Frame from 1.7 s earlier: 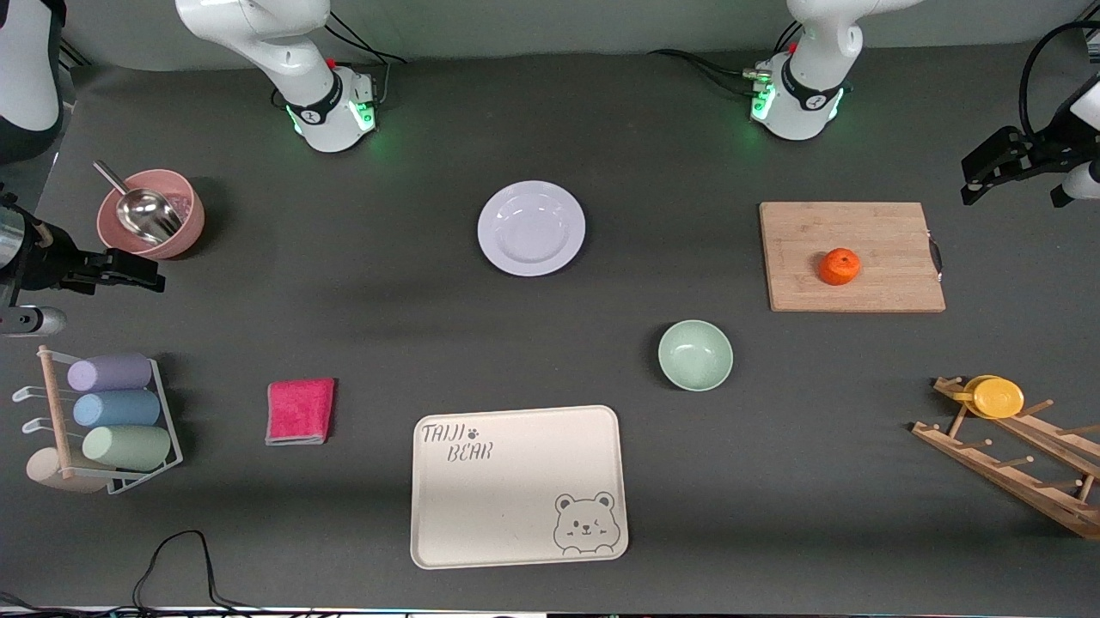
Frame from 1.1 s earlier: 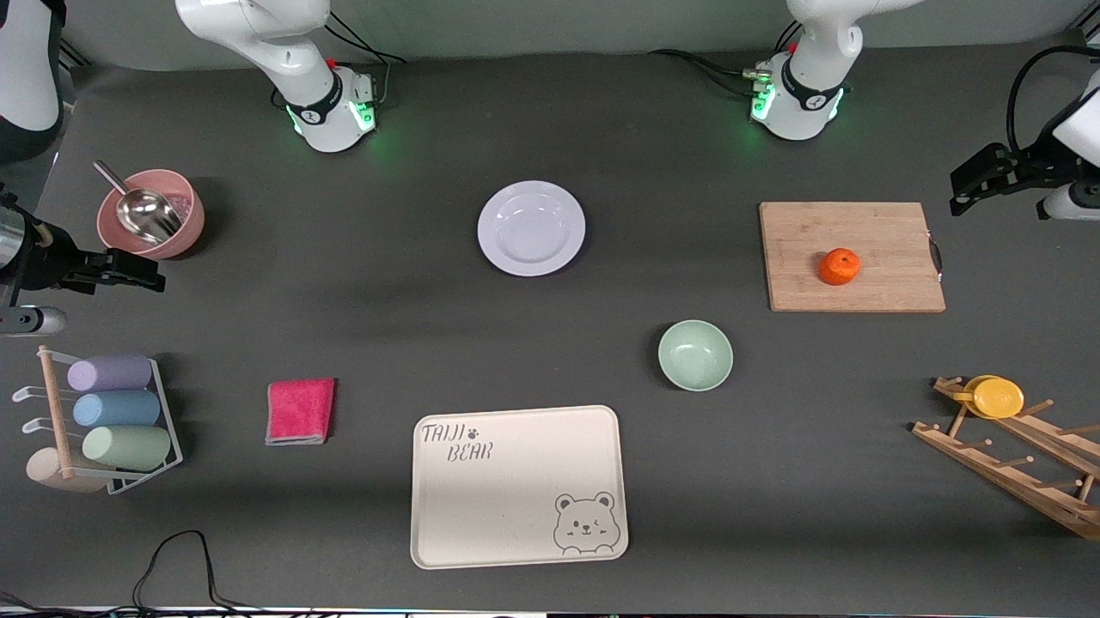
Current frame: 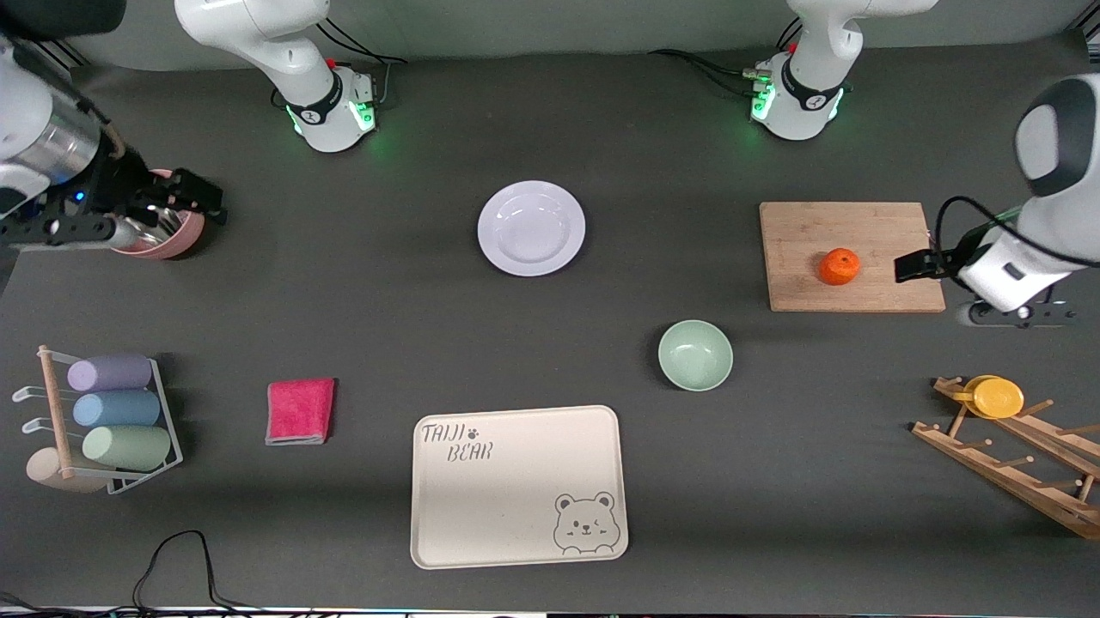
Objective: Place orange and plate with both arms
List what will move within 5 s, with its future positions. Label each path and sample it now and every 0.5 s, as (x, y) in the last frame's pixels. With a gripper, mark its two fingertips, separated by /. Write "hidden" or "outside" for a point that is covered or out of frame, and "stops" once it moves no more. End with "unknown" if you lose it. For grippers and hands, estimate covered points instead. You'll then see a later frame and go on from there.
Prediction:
orange: (839, 266) (837, 267) (836, 269) (833, 272) (813, 273) (737, 253) (660, 234) (596, 234) (559, 238) (542, 237) hidden
robot's left gripper: (902, 275)/(963, 275) (841, 286)/(890, 285) (820, 268)/(865, 267) (819, 265)/(853, 264) (811, 271)/(844, 272) (797, 249)/(836, 252) (670, 228)/(711, 225) (570, 229)/(607, 219) (536, 239)/(567, 228) (522, 236)/(551, 225) (519, 234)/(548, 222)
robot's right gripper: (158, 224)/(221, 222) (197, 179)/(256, 176) (240, 172)/(289, 166) (306, 189)/(339, 175) (364, 203)/(383, 185) (393, 217)/(405, 199) (406, 229)/(415, 211) (412, 233)/(420, 215) (412, 235)/(419, 217) (419, 232)/(423, 222) (420, 230)/(423, 223)

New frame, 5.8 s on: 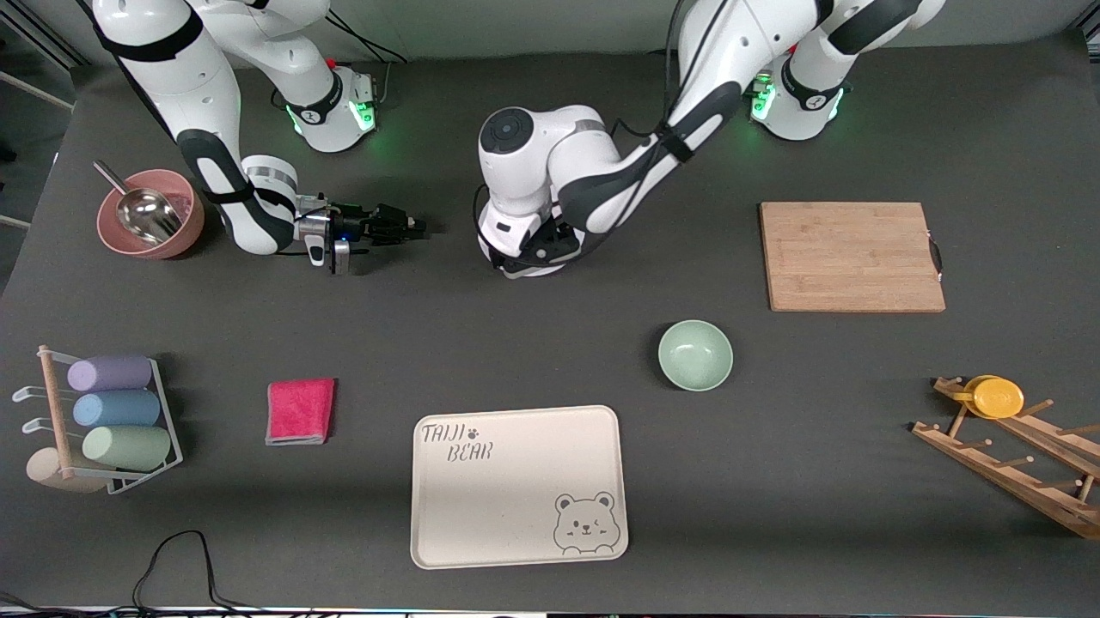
orange: hidden (540, 239) (540, 239) (540, 239) (541, 238) (543, 246) (532, 238) (533, 302) (541, 402) (546, 473) (544, 478)
lavender plate: (531, 227) (531, 227) (531, 227) (532, 227) (534, 227) (534, 233) (523, 226) (523, 290) (531, 389) (536, 460) (535, 465)
robot's left gripper: (513, 269)/(557, 253) (580, 285)/(634, 272) (759, 271)/(828, 268) (923, 246)/(1000, 244) (938, 228)/(1014, 226) (946, 225)/(1020, 222) (963, 223)/(1036, 218) (961, 223)/(1034, 217) (956, 224)/(1027, 219) stops
robot's right gripper: (423, 233)/(426, 226) (442, 237)/(444, 230) (471, 238)/(474, 231) (487, 237)/(490, 229) (490, 232)/(491, 231) (487, 245)/(487, 244) (465, 219)/(465, 219) (463, 286)/(463, 285) (470, 407)/(470, 407) (474, 467)/(474, 467) (483, 467)/(483, 467)

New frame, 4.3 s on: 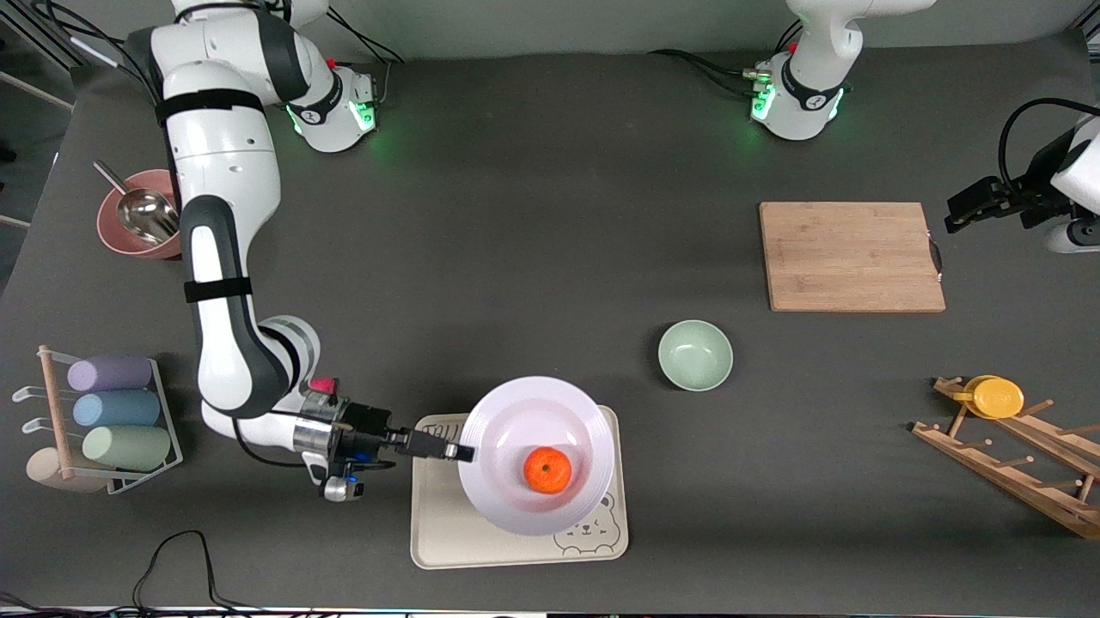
robot's right gripper: (476, 454)/(476, 454) (481, 468)/(481, 468) (483, 464)/(483, 464) (479, 463)/(479, 463) (478, 463)/(480, 462) (472, 464)/(477, 460) (417, 459)/(428, 452) (296, 429)/(323, 411) (148, 346)/(199, 333) (105, 285)/(167, 276) (108, 277)/(170, 271)

